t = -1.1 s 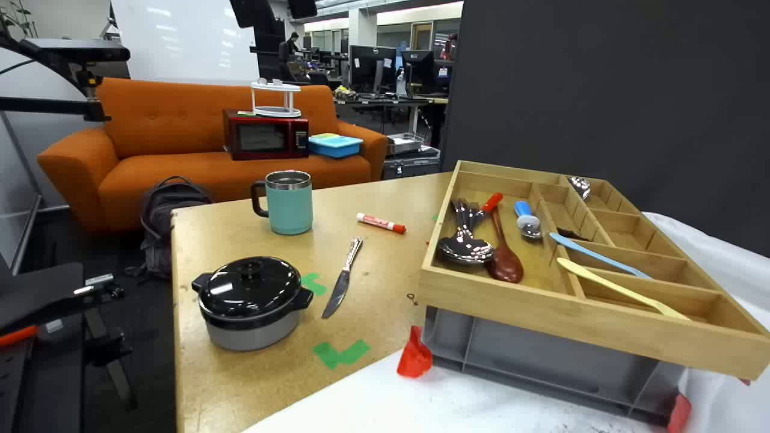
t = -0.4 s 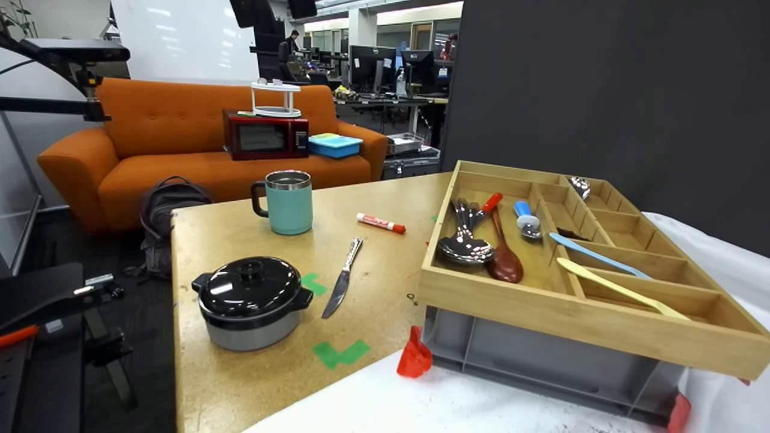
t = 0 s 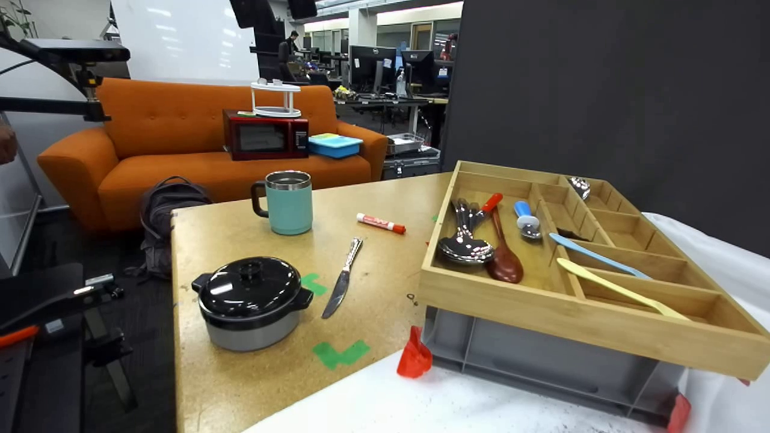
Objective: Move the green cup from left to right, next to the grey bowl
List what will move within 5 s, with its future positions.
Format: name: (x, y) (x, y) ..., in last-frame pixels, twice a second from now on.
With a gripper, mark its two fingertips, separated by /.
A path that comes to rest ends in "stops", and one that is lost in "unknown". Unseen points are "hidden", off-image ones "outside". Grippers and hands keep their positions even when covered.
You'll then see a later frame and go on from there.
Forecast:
gripper: (307, 11)/(254, 22) (307, 11)/(254, 22) (307, 11)/(254, 22) (307, 11)/(254, 22) (307, 11)/(254, 22) (300, 15)/(246, 25) (284, 56)/(228, 60) (282, 99)/(225, 97) (273, 117)/(216, 117) (275, 130)/(220, 135) (268, 131)/(214, 136)

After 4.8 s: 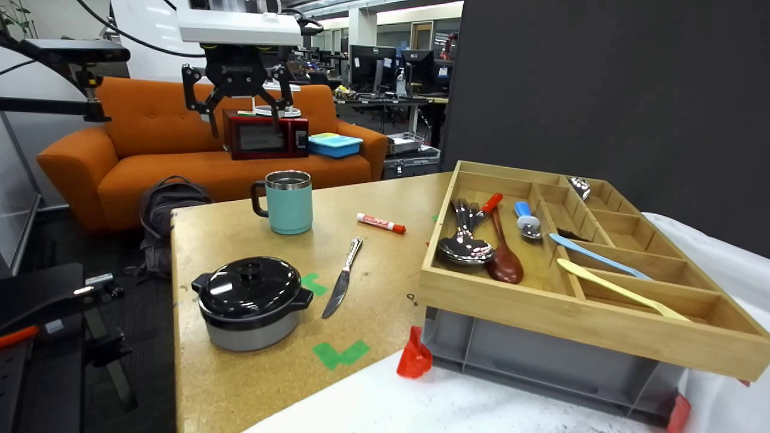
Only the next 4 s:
green metal mug with black handle: (286, 202) (286, 202) (286, 202) (287, 202) (295, 198) (306, 207) (306, 223) (303, 233) (302, 235)
gripper: (275, 130)/(221, 135) (258, 151)/(207, 158) (285, 174)/(244, 185) (291, 192)/(268, 199) (281, 195)/(277, 196) (290, 199)/(286, 200) (292, 215)/(288, 216) (282, 228)/(277, 229) (287, 225)/(260, 232)

